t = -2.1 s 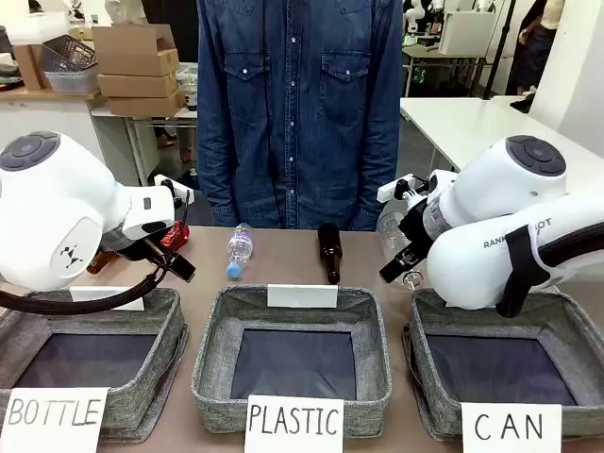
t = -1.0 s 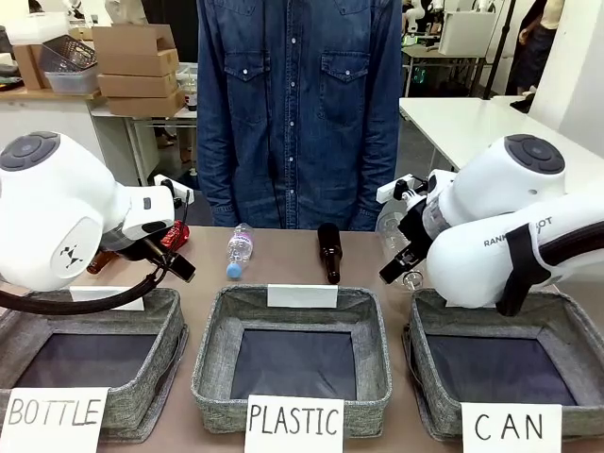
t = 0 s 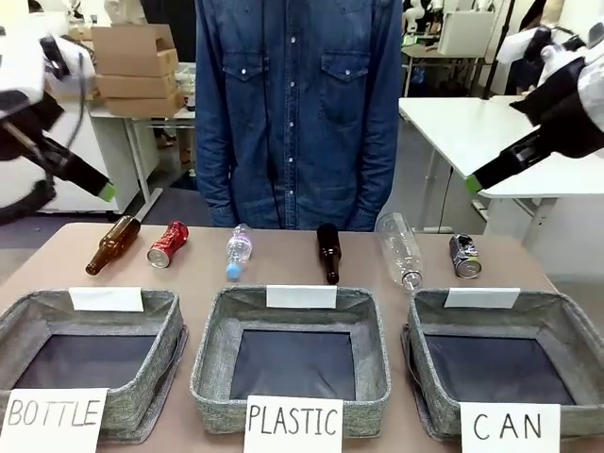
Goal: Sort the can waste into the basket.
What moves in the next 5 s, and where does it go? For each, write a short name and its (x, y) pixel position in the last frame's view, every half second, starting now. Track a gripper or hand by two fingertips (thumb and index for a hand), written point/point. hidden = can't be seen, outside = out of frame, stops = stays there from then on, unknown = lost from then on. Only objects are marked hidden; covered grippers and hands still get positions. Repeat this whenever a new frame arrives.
amber glass bottle: (115, 243) (115, 243) (115, 243) (115, 243) (118, 238) (140, 218) (234, 143) (208, 173) (101, 274) (64, 346) (82, 358)
hand on the left: outside outside (251, 208)/(245, 219) (176, 209)/(159, 220) (132, 218)/(103, 227) (154, 213)/(129, 221) (227, 136)/(248, 145) (202, 161)/(211, 177) (110, 256)/(71, 280) (81, 344)/(25, 348) (92, 337)/(40, 354)
robot's left gripper: (109, 193)/(68, 166) (64, 190)/(54, 187) (2, 156)/(19, 201) (5, 115)/(24, 169) (1, 126)/(21, 178) (22, 130)/(34, 181) outside outside outside outside outside
robot's right gripper: (509, 161)/(468, 183) (503, 178)/(493, 161) (542, 193)/(564, 131) (539, 200)/(557, 137) (544, 200)/(562, 137) stops

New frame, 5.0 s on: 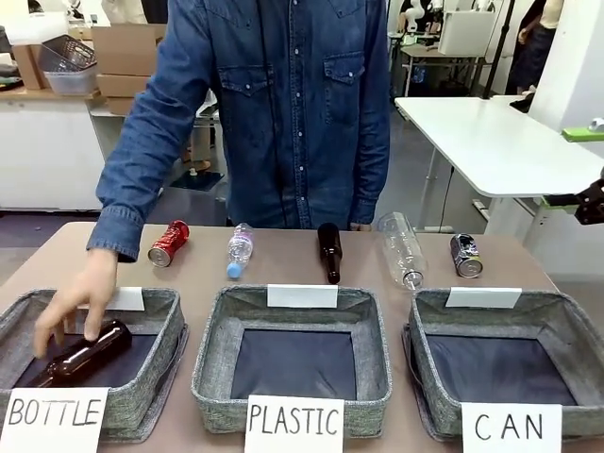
crushed red can: (168, 243) (168, 243) (168, 243) (168, 243) (168, 243) (168, 243) (168, 243) (168, 243) (166, 243) (141, 204) (87, 184)
large clear plastic bottle: (401, 249) (401, 249) (401, 249) (401, 249) (401, 249) (401, 249) (402, 249) (345, 189) (293, 100) (281, 140) (273, 280)
hand on the left: (92, 337)/(40, 354) (201, 186)/(192, 204) outside outside outside outside outside outside outside outside outside
hand on the right: outside outside outside outside outside (370, 192)/(377, 208) (375, 218)/(400, 228) (343, 170)/(340, 203) (317, 99)/(272, 131) (301, 128)/(283, 169) (277, 247)/(305, 293)
robot's left gripper: outside outside (61, 122)/(49, 155) (103, 152)/(86, 177) (187, 224)/(160, 233) (186, 222)/(157, 230) (187, 242)/(157, 245) (177, 247)/(172, 247) (179, 248)/(167, 248) (170, 234)/(159, 235) (109, 170)/(102, 173)

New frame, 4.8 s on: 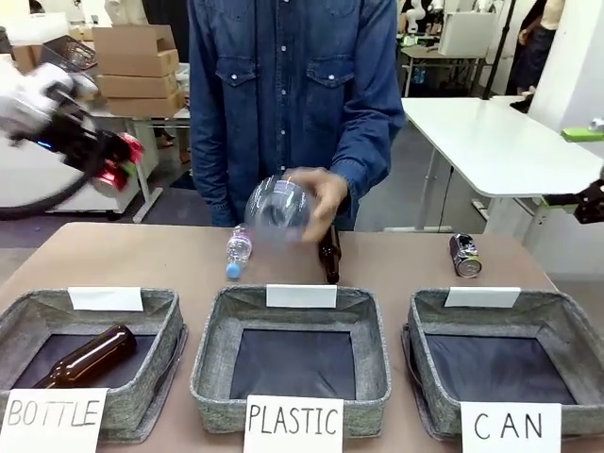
crushed red can: (117, 164) (55, 207) (53, 223) (80, 209) (271, 206) (462, 263) (515, 314) (517, 342) (511, 373) (508, 386) (508, 386)
dark brown glass bottle: (330, 251) hidden hidden (330, 251) (330, 251) (330, 251) (330, 251) (330, 251) (330, 251) (313, 231) (292, 146)
large clear plastic bottle: (278, 211) (271, 351) (285, 360) stops
hand on the right: (286, 176)/(306, 238) (269, 324)/(304, 354) (276, 330)/(310, 353) (320, 253)/(334, 263) outside outside outside (340, 215)/(348, 228) (320, 237)/(343, 249) (303, 220)/(321, 238) (296, 139)/(286, 160)
robot's left gripper: (137, 174)/(128, 177) (73, 224)/(69, 224) (73, 235)/(70, 233) (79, 229)/(76, 228) (306, 225)/(302, 212) (486, 280)/(479, 262) (518, 342)/(510, 325) (538, 357)/(515, 306) (530, 349)/(508, 299) (473, 306)/(452, 267) (263, 222)/(246, 213)
robot's right gripper: (544, 200)/(562, 137) (544, 200)/(562, 137) (543, 200)/(561, 137) (543, 200)/(561, 137) outside outside outside outside outside outside (533, 136)/(546, 72)

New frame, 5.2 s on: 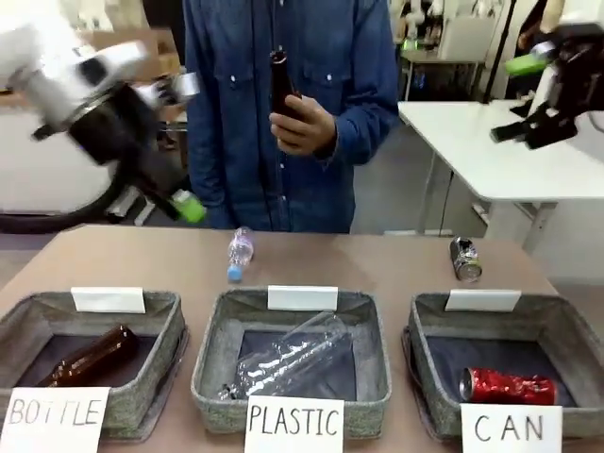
dark brown glass bottle: (285, 99) (283, 86) (249, 93) (207, 105) (166, 195) (127, 336) (123, 360) stops
hand on the left: outside (257, 195)/(254, 210) (241, 162)/(228, 183) (221, 120)/(197, 151) (192, 188)/(156, 216) (156, 329)/(109, 348) (157, 284)/(129, 301) outside outside outside (245, 220)/(234, 230)
hand on the right: (294, 97)/(271, 117) (299, 85)/(263, 101) (312, 132)/(289, 145) (327, 193)/(322, 203) outside outside outside outside outside outside outside
robot's left gripper: (183, 212)/(170, 213) (41, 159)/(47, 196) (59, 165)/(62, 200) stops
robot's right gripper: (485, 128)/(496, 63) (449, 123)/(461, 55) (454, 124)/(466, 57) (452, 124)/(464, 57) (462, 159)/(447, 119) (534, 181)/(495, 182) (530, 187)/(490, 189) (494, 240)/(460, 243) (490, 260)/(454, 264) (491, 264)/(454, 266) (473, 269)/(468, 269)

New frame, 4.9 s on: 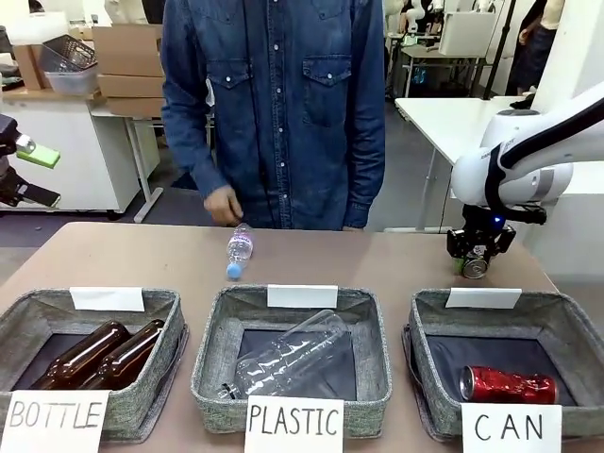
small plastic bottle with blue cap: (240, 250) (241, 249) (272, 188) (283, 178) (262, 247) (243, 319) (237, 353) (238, 358) stops
black can: (470, 257) (471, 257) (495, 228) (516, 221) (534, 248) (542, 260) (534, 291) (522, 339) (520, 349) stops
hand on the left: (241, 215)/(235, 224) (262, 242)/(227, 253) (268, 178)/(283, 193) (266, 163)/(299, 187) (253, 218)/(253, 259) (261, 289)/(224, 326) (268, 277)/(232, 301) (262, 205)/(257, 219) outside outside outside
robot's right gripper: (477, 268)/(465, 269) (480, 268)/(462, 268) (486, 257)/(465, 258) (557, 214)/(537, 218) (567, 259)/(569, 278) (563, 263)/(572, 286) (559, 262)/(572, 291) (560, 253)/(578, 294) (548, 227)/(563, 244) (524, 185)/(541, 146) (482, 176)/(483, 126)

